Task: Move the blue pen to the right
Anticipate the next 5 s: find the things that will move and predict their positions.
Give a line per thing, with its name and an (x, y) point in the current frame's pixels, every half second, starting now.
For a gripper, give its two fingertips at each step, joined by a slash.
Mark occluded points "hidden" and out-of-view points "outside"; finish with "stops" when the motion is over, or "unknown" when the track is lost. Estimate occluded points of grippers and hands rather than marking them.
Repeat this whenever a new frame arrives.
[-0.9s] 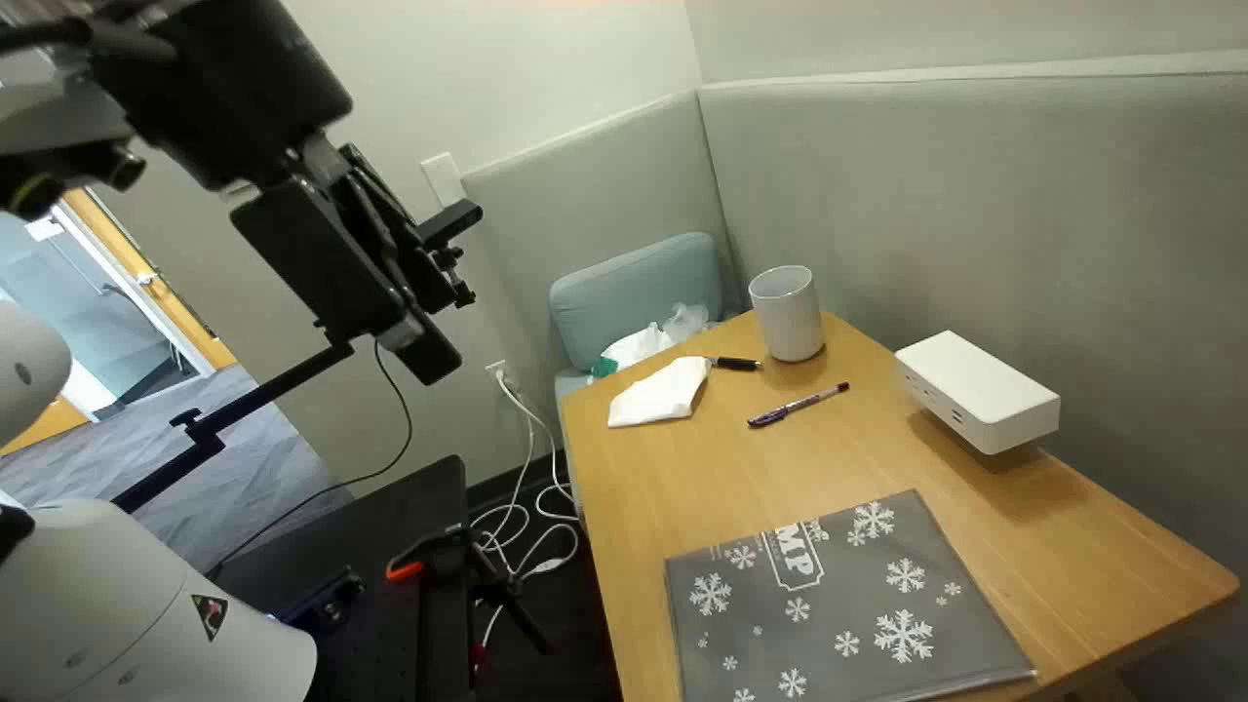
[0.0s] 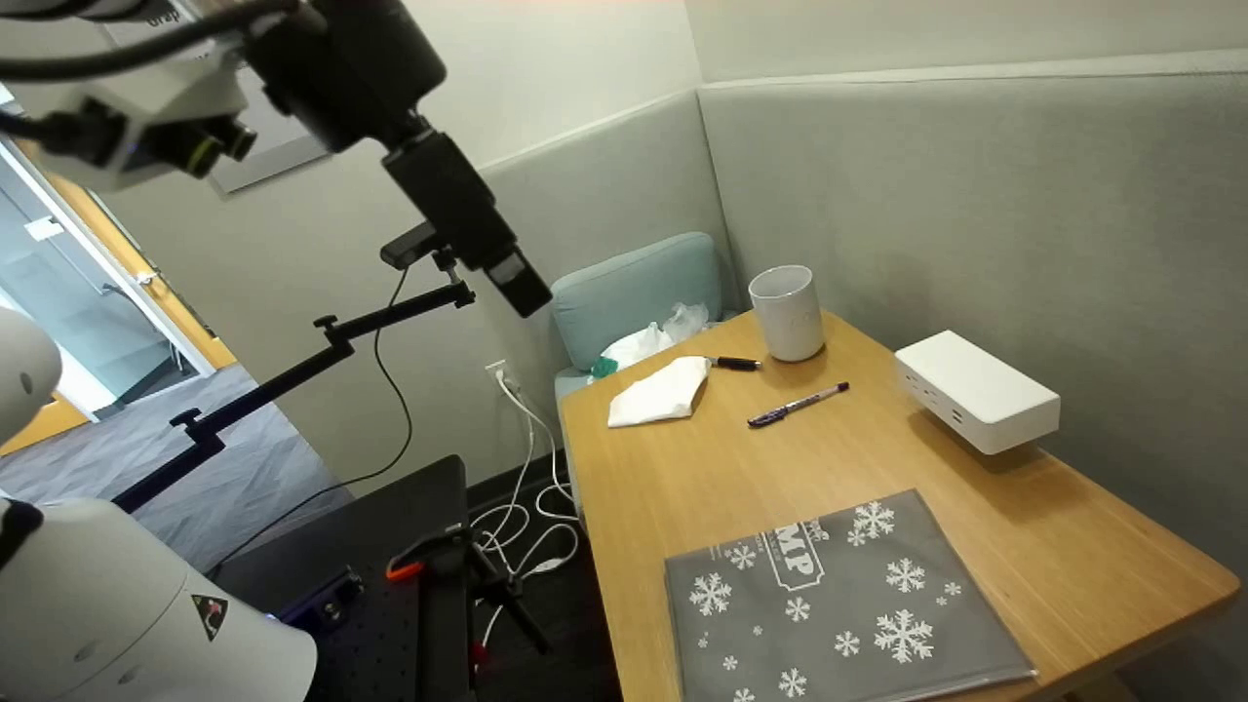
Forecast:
gripper: (540, 302)/(511, 262) (676, 291)/(627, 260) (715, 317)/(665, 281) (758, 330)/(713, 287) (805, 379)/(767, 335) (832, 411)/(793, 369) (838, 414)/(798, 377) (842, 414)/(803, 380) (845, 415)/(806, 383) (841, 409)/(819, 391) (834, 399)/(830, 395)

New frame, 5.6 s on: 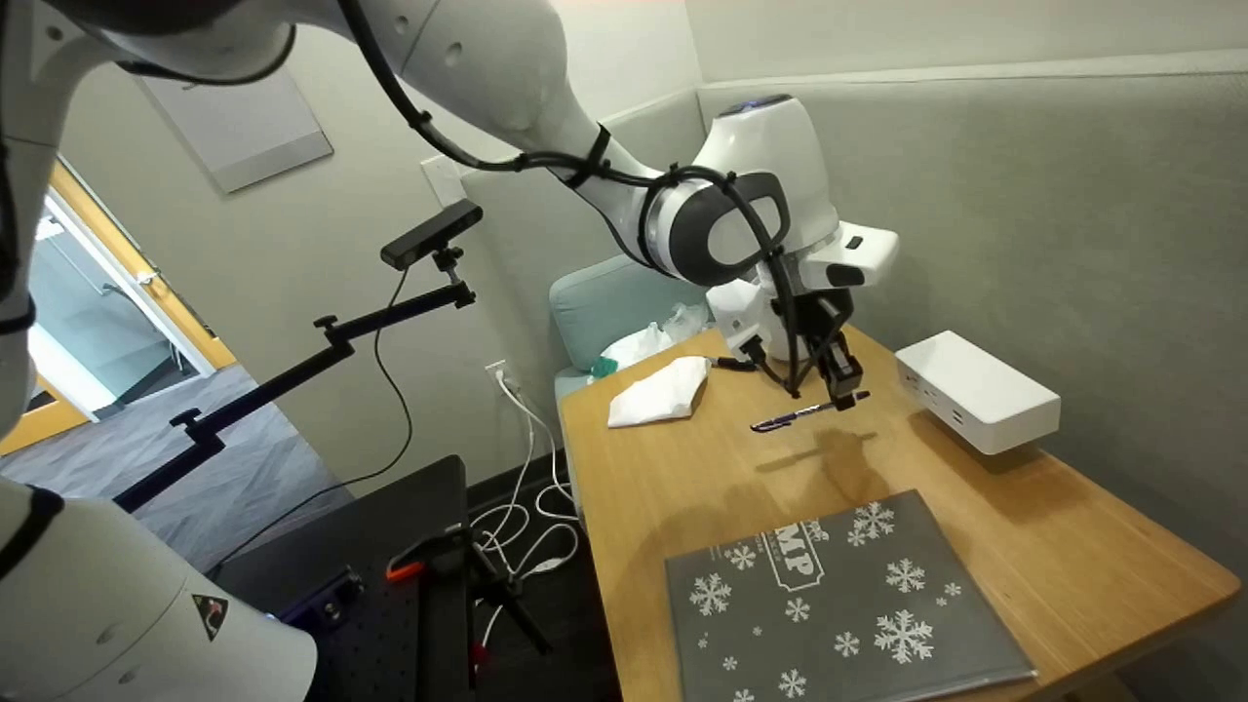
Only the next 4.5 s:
blue pen: (809, 411) (821, 433) (885, 472) (969, 476) (1008, 497) (1043, 519) (1052, 536) (1051, 546) stops
gripper: (846, 404)/(843, 400) (862, 435)/(861, 428) (929, 492)/(932, 482) (1024, 509)/(1030, 498) (1046, 526)/(1052, 514) (1112, 566)/(1119, 554) (1117, 577)/(1123, 566) (1100, 586)/(1117, 551) (1087, 573)/(1132, 484) (1000, 530)/(1057, 424)

